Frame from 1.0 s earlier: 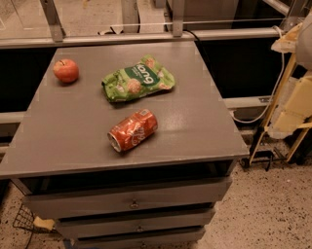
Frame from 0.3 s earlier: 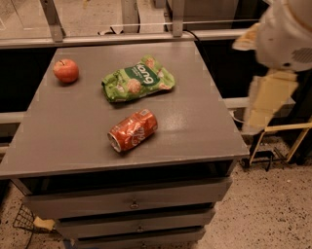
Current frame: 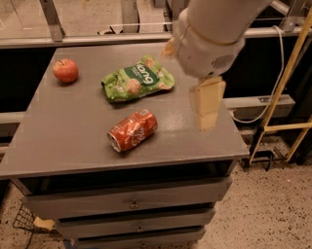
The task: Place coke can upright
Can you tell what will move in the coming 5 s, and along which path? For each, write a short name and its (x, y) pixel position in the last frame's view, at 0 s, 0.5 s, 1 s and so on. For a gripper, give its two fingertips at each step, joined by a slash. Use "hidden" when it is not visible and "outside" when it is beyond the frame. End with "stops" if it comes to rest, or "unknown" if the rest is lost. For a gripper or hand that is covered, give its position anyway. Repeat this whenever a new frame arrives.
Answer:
red Coca-Cola can: (133, 130) (133, 130) (133, 130) (133, 130) (132, 129) (131, 124) (132, 112) (131, 101) (126, 92) (126, 98) (131, 104)
robot gripper: (206, 131)/(162, 54) (178, 142)/(116, 91) (161, 147)/(100, 106) (153, 148)/(102, 108) (146, 144)/(111, 112) (139, 137)/(120, 113) (137, 125)/(123, 101) (133, 114)/(124, 91) (127, 106)/(122, 84) (126, 112)/(123, 89) (128, 118)/(129, 91)

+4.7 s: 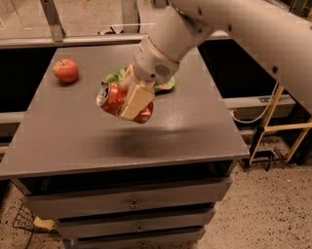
red Coca-Cola can: (125, 103) (135, 104) (143, 98) (149, 92) (150, 95) (149, 98) (148, 101) (147, 103) (146, 102) stops
robot gripper: (124, 117)/(123, 92) (130, 118)/(132, 91) (136, 112)/(140, 86) (140, 105)/(147, 82) (140, 106)/(148, 84) (139, 108)/(147, 87) (138, 110)/(146, 90) (137, 111)/(145, 91) (135, 111)/(144, 90) (133, 116)/(146, 86) (135, 128)/(156, 81)

